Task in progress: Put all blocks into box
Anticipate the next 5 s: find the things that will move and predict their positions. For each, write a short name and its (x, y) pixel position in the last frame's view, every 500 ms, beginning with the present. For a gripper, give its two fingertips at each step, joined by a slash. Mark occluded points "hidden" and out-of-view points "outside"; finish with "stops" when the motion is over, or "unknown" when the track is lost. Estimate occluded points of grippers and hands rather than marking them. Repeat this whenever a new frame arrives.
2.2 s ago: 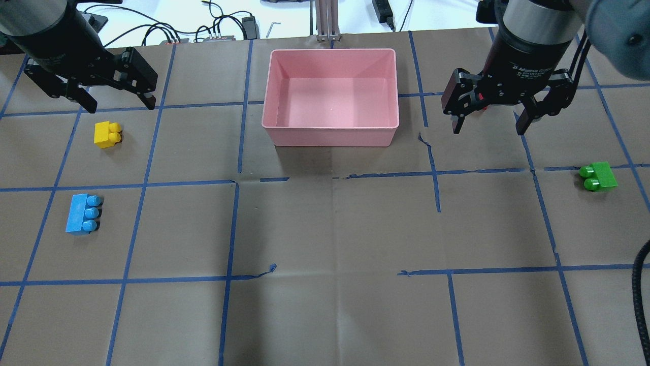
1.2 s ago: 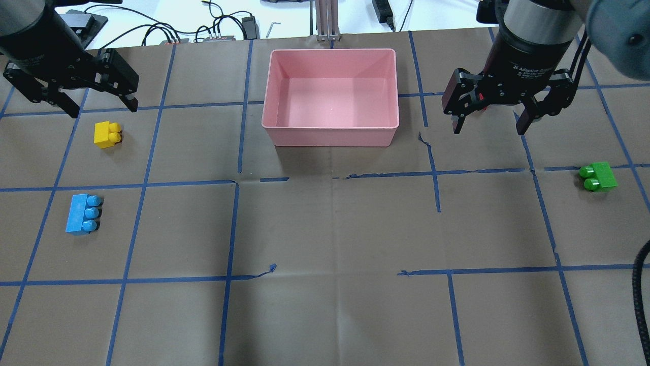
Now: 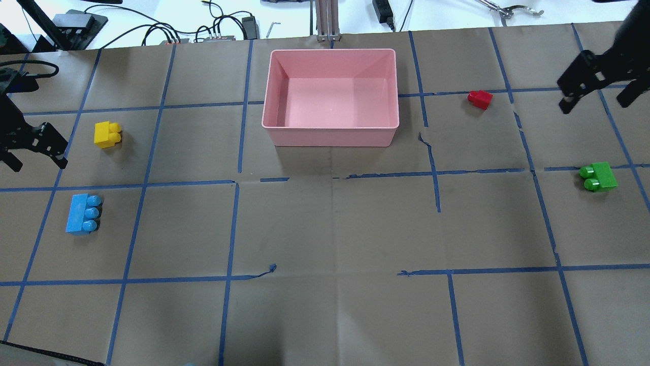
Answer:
blue block: (83, 213) (83, 213) (83, 213) (83, 214) (84, 212) (102, 192) (151, 154) (199, 116) (274, 83) (307, 81) (319, 96)
green block: (598, 177) (598, 177) (598, 177) (598, 177) (598, 177) (598, 177) (598, 177) (598, 177) (597, 171) (604, 159) (607, 126)
robot's left gripper: (20, 164)/(62, 161) (42, 182)/(77, 179) (67, 203)/(99, 200) (71, 209)/(102, 207) (77, 209)/(98, 208) (91, 184)/(113, 185) (149, 122)/(169, 130) (217, 91)/(235, 104) (276, 67)/(291, 82) (310, 68)/(323, 83) (314, 79)/(327, 95)
robot's right gripper: (562, 111)/(616, 105) outside (649, 133)/outside (608, 163)/(649, 161) (592, 176)/(631, 175) (588, 179)/(625, 177) (585, 181)/(622, 179) (586, 179)/(616, 178) (584, 176)/(608, 174) (593, 164)/(617, 162) (604, 129)/(629, 126)

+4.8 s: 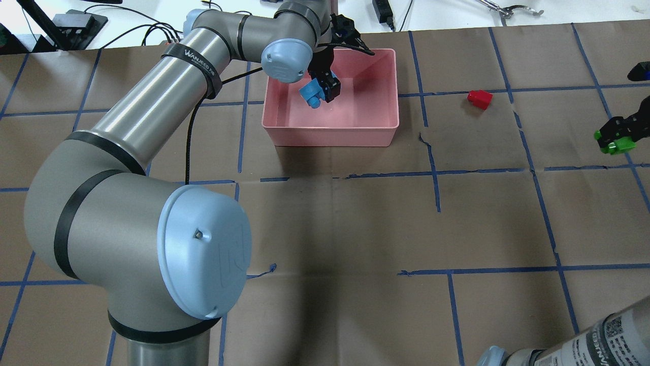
blue block: (316, 91) (324, 104) stops
green block: (614, 140) (591, 98) (519, 72) (414, 78) (363, 91) (359, 111) (361, 119) stops
yellow block: hidden (108, 134) (108, 134) (108, 134) (108, 134) (108, 134) (107, 134) (106, 134) (105, 133) (112, 117) (170, 105)
robot's left gripper: (316, 79)/(328, 94) (294, 70)/(310, 86) (200, 62)/(230, 79) (102, 90)/(136, 100) (70, 110)/(102, 115) (75, 125)/(105, 126) (91, 123)/(120, 120) (100, 130)/(126, 128) (96, 129)/(116, 128) (115, 109)/(134, 109) (198, 73)/(217, 78)
robot's right gripper: (603, 143)/(627, 141) (588, 97)/(614, 95) (504, 73)/(532, 72) (391, 79)/(418, 80) (342, 96)/(366, 97) (345, 88)/(371, 88) (358, 68)/(396, 68) (427, 57)/(466, 51) (466, 75)/(498, 59) (476, 95)/(500, 76) (469, 110)/(490, 92)

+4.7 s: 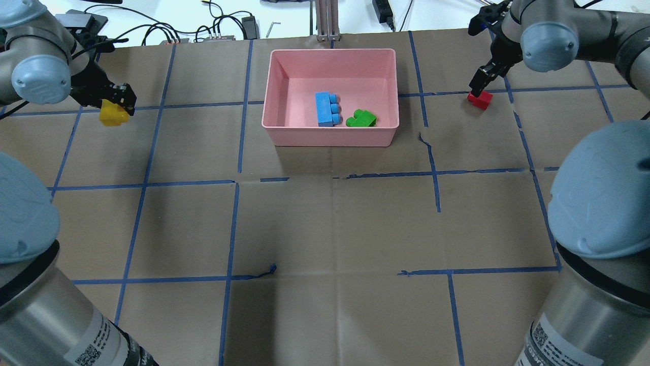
yellow block: (115, 112) (198, 102) (280, 92) (308, 88) stops
red block: (479, 100) (479, 100) (479, 100) (460, 95) (431, 89) (403, 82) (383, 82) (369, 84) (354, 87) stops
robot's left gripper: (138, 97)/(157, 98) (230, 65)/(248, 72) (302, 74)/(303, 74) (290, 76)/(305, 84) (237, 80)/(273, 97) (176, 96)/(222, 106) (144, 110)/(196, 115) (130, 125)/(185, 128) stops
robot's right gripper: (473, 101)/(496, 82) (468, 112)/(489, 95) (472, 109)/(484, 100) (481, 84)/(491, 77) (477, 68)/(490, 64) (403, 80)/(418, 79) (353, 104)/(367, 105) (344, 100)/(374, 100) (361, 90)/(401, 90) (422, 104)/(470, 102) (453, 131)/(508, 130)

